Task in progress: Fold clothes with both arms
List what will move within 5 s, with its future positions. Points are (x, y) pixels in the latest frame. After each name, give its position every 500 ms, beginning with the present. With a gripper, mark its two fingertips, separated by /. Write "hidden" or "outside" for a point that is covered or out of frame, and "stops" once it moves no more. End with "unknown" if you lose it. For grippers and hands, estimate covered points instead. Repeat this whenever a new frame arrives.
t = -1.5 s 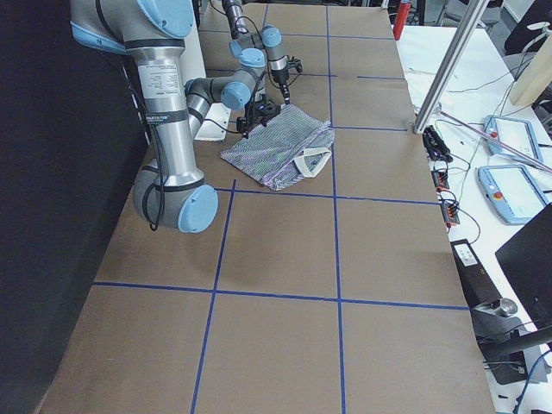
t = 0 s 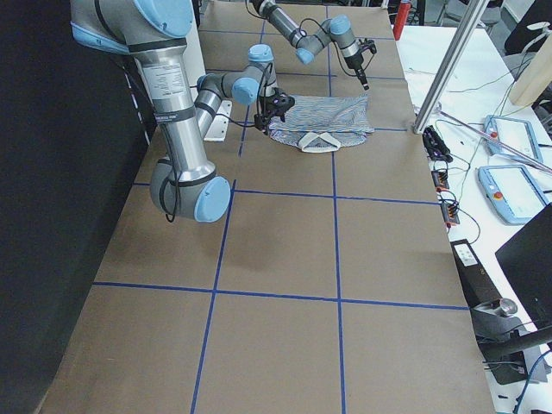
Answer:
robot's left gripper: (365, 86)/(367, 91) (349, 75)/(350, 79) (346, 74)/(347, 77) (345, 74)/(346, 78) stops
robot's right gripper: (282, 123)/(267, 135) (289, 119)/(278, 132) (279, 118)/(276, 129) (272, 120)/(273, 128) (269, 120)/(272, 127) (271, 119)/(275, 125) (272, 120)/(275, 125) (274, 123)/(275, 124) (280, 123)/(280, 123) (273, 136)/(273, 136) (270, 138)/(270, 138)

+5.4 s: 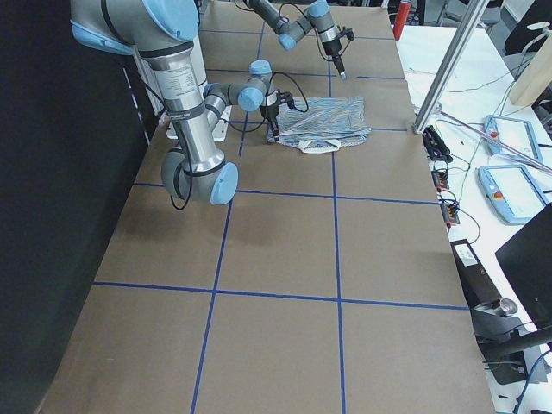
robot's left gripper: (343, 78)/(344, 81) (343, 78)/(344, 81) (343, 77)/(344, 81) (343, 78)/(344, 81) (342, 79)/(343, 82) (341, 79)/(343, 81) (309, 88)/(312, 90) (284, 94)/(287, 97) (277, 97)/(281, 101) stops
robot's right gripper: (276, 137)/(277, 140) (281, 133)/(279, 141) (280, 131)/(274, 141) (279, 134)/(276, 140) (278, 134)/(277, 137) (277, 132)/(277, 133) (277, 129)/(277, 130) stops

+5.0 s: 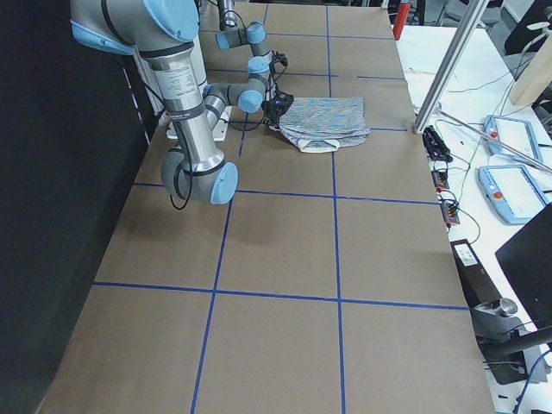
striped polo shirt: (320, 122) (317, 122) (315, 122) (312, 122) (321, 122) (327, 122) (330, 123) stops
robot's left gripper: (275, 98)/(277, 101) (274, 100)/(275, 101) (270, 96)/(270, 96) (273, 85)/(273, 85) (313, 82)/(313, 82) (334, 85)/(334, 85) (348, 89)/(349, 90) (356, 83)/(359, 86) (336, 101)/(336, 101) (330, 107)/(330, 107) (337, 107)/(337, 107)
robot's right gripper: (279, 128)/(278, 129) (278, 128)/(278, 129) (276, 127)/(275, 127) (273, 116)/(272, 116) (309, 113)/(308, 114) (338, 119)/(337, 120) (355, 123)/(353, 126) (375, 112)/(362, 125) (360, 110)/(347, 123) (338, 121)/(335, 125) (336, 130)/(336, 130)

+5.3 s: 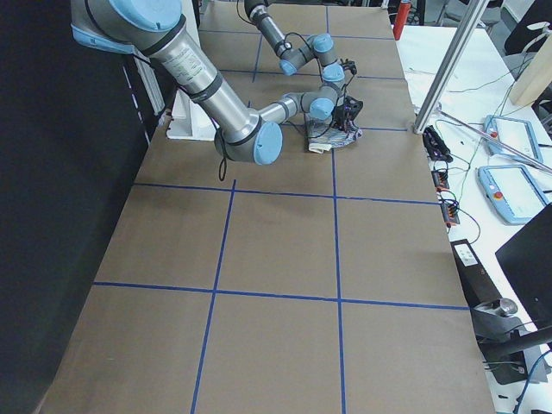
robot's left gripper: (345, 108)/(345, 108) (364, 98)/(364, 98) (371, 82)/(371, 82) (367, 51)/(367, 51) (349, 17)/(348, 18) outside/(335, 2) outside/(315, 1) outside/(313, 2) outside/(316, 4) stops
robot's right gripper: (342, 130)/(342, 130) (362, 130)/(362, 130) (378, 134)/(378, 134) (383, 172)/(383, 172) (381, 235)/(381, 235) (341, 264)/(341, 272) (324, 263)/(326, 288) (321, 250)/(324, 278) (326, 245)/(330, 273) stops

